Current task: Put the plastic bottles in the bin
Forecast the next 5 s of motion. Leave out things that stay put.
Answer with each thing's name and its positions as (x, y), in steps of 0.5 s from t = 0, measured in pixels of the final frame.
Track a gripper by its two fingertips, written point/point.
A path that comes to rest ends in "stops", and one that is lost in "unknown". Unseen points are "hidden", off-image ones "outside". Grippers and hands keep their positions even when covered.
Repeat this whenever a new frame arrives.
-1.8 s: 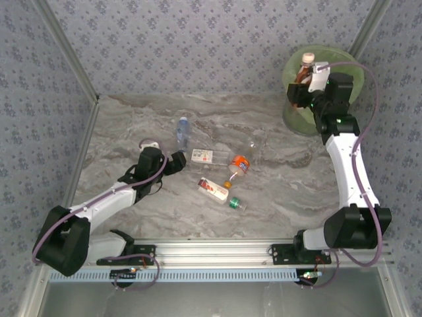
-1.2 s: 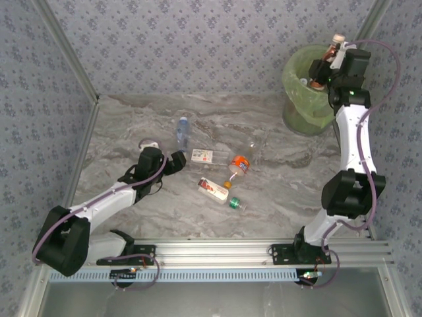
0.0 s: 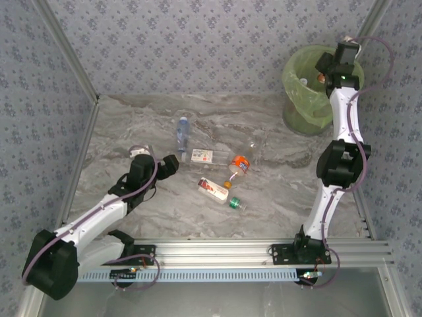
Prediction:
brown drink bottle with cream cap: (333, 61) (321, 76) (315, 86) stops
robot's left gripper: (154, 167)/(173, 158) (154, 168)/(173, 159) (155, 170)/(175, 162) (157, 165)/(177, 157) (158, 161)/(177, 152) (163, 154)/(183, 145) (171, 143)/(191, 139) (173, 144)/(188, 142) (173, 145)/(185, 145) (174, 145)/(184, 145) (176, 141)/(185, 141)
robot's right gripper: (326, 60)/(340, 68) (323, 60)/(342, 71) (323, 59)/(344, 71) (315, 67)/(339, 77) (287, 96)/(312, 103) (277, 113)/(300, 120) (282, 112)/(306, 120) (282, 113)/(307, 121) (279, 115)/(302, 123) (276, 116)/(300, 123) (273, 117)/(296, 124)

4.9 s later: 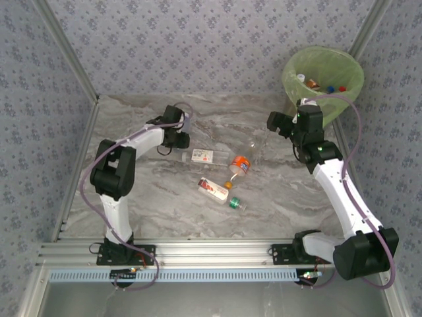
blue-label water bottle: (183, 132) (198, 138) (214, 143) (217, 142) (221, 141) (226, 138) (231, 135) (239, 130) (259, 110) (290, 85) (312, 71)
robot's left gripper: (176, 143)/(185, 143) (187, 150)/(196, 150) (210, 160)/(217, 161) (217, 154)/(224, 156) (221, 155)/(227, 157) (219, 152)/(231, 156) (214, 146)/(230, 155) (186, 144)/(208, 146) (170, 148)/(194, 147) (169, 150)/(192, 147) (169, 151)/(192, 148)
robot's right gripper: (274, 116)/(297, 124) (262, 116)/(285, 122) (237, 121)/(257, 125) (218, 129)/(234, 132) (218, 128)/(227, 131) (221, 128)/(229, 130) (225, 124)/(235, 126) (234, 119)/(244, 120) (256, 97)/(267, 100) (295, 67)/(305, 72) (325, 48)/(335, 56)

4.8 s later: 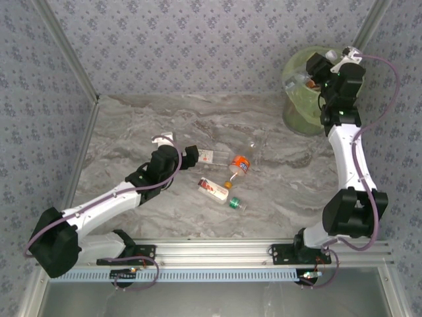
blue-label water bottle: (310, 71) (314, 72) (319, 73) (318, 82) (317, 88) hidden hidden hidden (315, 88) stops
robot's left gripper: (170, 150)/(192, 147) (169, 152)/(192, 148) (167, 154)/(190, 150) (165, 157)/(187, 152) (163, 158)/(185, 153) (165, 161)/(187, 156) (171, 160)/(191, 153) (171, 145)/(194, 149) (174, 140)/(191, 155) (186, 145)/(194, 164) (195, 147)/(198, 165)
robot's right gripper: (315, 55)/(325, 62) (324, 43)/(336, 50) (325, 46)/(338, 52) (326, 53)/(345, 62) (322, 56)/(345, 66) (314, 51)/(338, 61) (302, 57)/(329, 63) (289, 76)/(315, 78) (269, 98)/(294, 97) (260, 107)/(285, 103) (264, 110)/(289, 106)

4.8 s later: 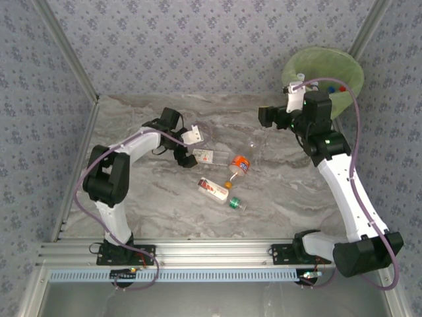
clear square bottle with white label: (206, 157) (207, 159) (206, 154) (203, 148) (203, 141) (203, 133) (202, 133) (202, 133) (206, 134) (207, 135) (211, 133)
robot's left gripper: (191, 143)/(197, 162) (198, 156)/(199, 174) (196, 157)/(198, 170) (190, 150)/(196, 162) (187, 137)/(197, 148) (194, 141)/(206, 150) (193, 142)/(207, 148) (195, 143)/(209, 148) (201, 146)/(215, 153) (201, 146)/(214, 153) (199, 143)/(219, 153)
robot's right gripper: (262, 108)/(288, 104) (264, 111)/(290, 106) (265, 111)/(290, 107) (268, 111)/(294, 109) (269, 106)/(293, 110) (260, 106)/(283, 109) (239, 114)/(261, 115) (209, 123)/(229, 122) (206, 119)/(219, 120) (207, 119)/(217, 120) (212, 118)/(222, 119)

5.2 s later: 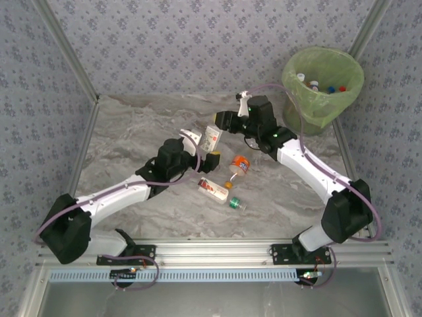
clear square bottle with white label: (213, 133) (229, 128) (249, 117) (275, 100) (305, 76) (317, 66) (316, 75) (315, 79) stops
robot's left gripper: (198, 142)/(218, 153) (181, 137)/(203, 142) (168, 141)/(190, 139) (165, 141)/(187, 137) (164, 140)/(186, 137) (160, 142)/(182, 138) (160, 143)/(182, 139) (158, 145)/(180, 140) (162, 144)/(184, 142) stops
robot's right gripper: (217, 117)/(226, 117) (232, 110)/(242, 111) (255, 103)/(266, 104) (279, 87)/(291, 89) (316, 61)/(330, 64) (327, 46)/(342, 49) (315, 49)/(330, 47) (314, 56)/(328, 53) (327, 64)/(341, 61) (312, 65)/(340, 59) (316, 63)/(346, 61)

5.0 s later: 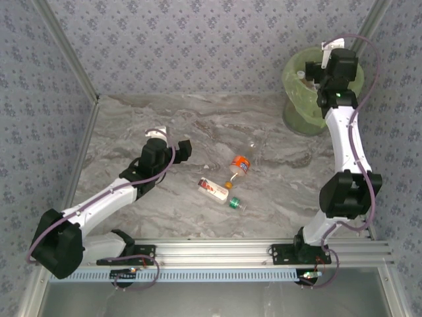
orange-label soda bottle: (242, 162) (242, 162) (242, 162) (242, 162) (242, 161) (242, 161) (243, 159) (247, 152) (251, 145) (258, 131) (269, 106)
robot's left gripper: (163, 144)/(186, 141) (168, 146)/(190, 144) (167, 153)/(189, 152) (165, 159)/(187, 160) (165, 162)/(186, 163) (163, 162)/(185, 161) (162, 166)/(183, 163) (162, 169)/(182, 164) (168, 164)/(187, 156) (169, 159)/(188, 150) (172, 156)/(190, 148)
robot's right gripper: (316, 63)/(346, 61) (304, 74)/(334, 76) (254, 121)/(279, 124) (243, 140)/(265, 149) (237, 154)/(256, 163) (237, 156)/(251, 163) (237, 154)/(250, 160) (239, 151)/(253, 156) (244, 139)/(258, 142) (250, 122)/(265, 124) (261, 97)/(278, 98)

